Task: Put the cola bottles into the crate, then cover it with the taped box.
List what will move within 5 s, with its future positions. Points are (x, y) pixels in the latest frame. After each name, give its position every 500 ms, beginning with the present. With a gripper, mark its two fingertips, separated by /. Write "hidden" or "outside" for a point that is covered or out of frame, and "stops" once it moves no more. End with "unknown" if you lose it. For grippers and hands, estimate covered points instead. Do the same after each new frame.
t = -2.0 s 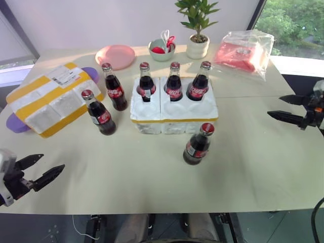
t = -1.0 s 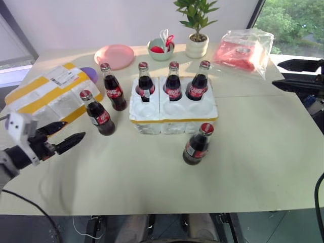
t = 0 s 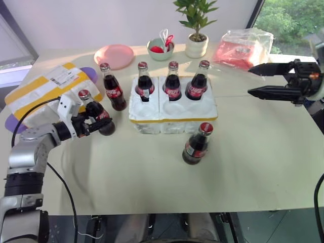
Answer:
glass cola bottle: (99, 114) (103, 83) (152, 70) (171, 94) (176, 101) stops
glass cola bottle: (115, 89) (115, 89) (115, 89) (115, 89) (115, 89) (115, 89) (116, 89) (119, 88) (123, 85) (142, 80) (148, 81)
left gripper: (99, 110)/(112, 119) (112, 83)/(123, 95) (159, 71)/(170, 85) (176, 91)/(182, 105) (155, 91)/(165, 105) (114, 84)/(131, 96) (103, 81)/(121, 91) (113, 80)/(128, 88) (122, 77)/(133, 86) (145, 74)/(153, 87) (151, 74)/(159, 88)
right gripper: (248, 70)/(247, 91) (248, 80)/(246, 100) (254, 82)/(250, 100) (248, 83)/(241, 102) (244, 80)/(237, 99) (240, 79)/(234, 97) (242, 78)/(235, 96) (247, 78)/(240, 95) (250, 79)/(242, 96) (250, 83)/(241, 100) (251, 84)/(242, 101)

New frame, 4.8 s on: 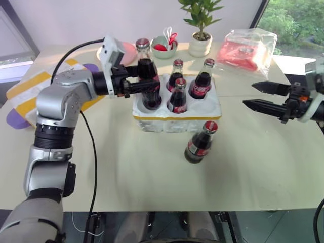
glass cola bottle: (149, 77) (147, 86) (145, 98) (146, 100) (147, 102) stops
glass cola bottle: (198, 145) (198, 145) (198, 145) (198, 145) (198, 145) (198, 145) (200, 144) (218, 106) (213, 93) (205, 100) (203, 103)
left gripper: (152, 70)/(160, 84) (149, 80)/(157, 94) (148, 93)/(155, 106) (142, 105)/(147, 125) (137, 117)/(138, 144) (140, 121)/(141, 149) (141, 119)/(143, 146) (140, 116)/(143, 143) (139, 114)/(144, 140) (133, 114)/(139, 138) (53, 126)/(72, 137)
right gripper: (251, 85)/(242, 102) (251, 83)/(242, 99) (249, 82)/(239, 98) (240, 103)/(232, 122) (231, 124)/(225, 146) (211, 135)/(207, 158) (199, 134)/(191, 154) (211, 99)/(201, 116) (206, 88)/(197, 101) (200, 94)/(191, 108) (242, 78)/(233, 97)

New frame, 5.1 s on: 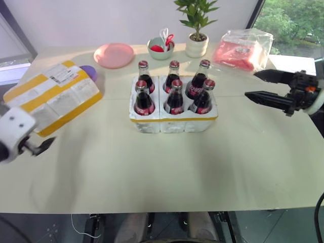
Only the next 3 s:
white foam box with yellow tape: (55, 98) (55, 98) (55, 98) (52, 92) (102, 44) (155, 48) (174, 67)
left gripper: (33, 130)/(56, 137) (13, 124)/(29, 133) (23, 116)/(35, 127) (21, 109)/(33, 120) (59, 58)/(68, 71) (109, 50)/(113, 65) (131, 64)/(134, 78)
right gripper: (253, 74)/(244, 94) (257, 69)/(248, 88) (276, 66)/(265, 84) (287, 77)/(274, 94) (283, 80)/(269, 96) (280, 84)/(265, 99) (277, 88)/(264, 102)

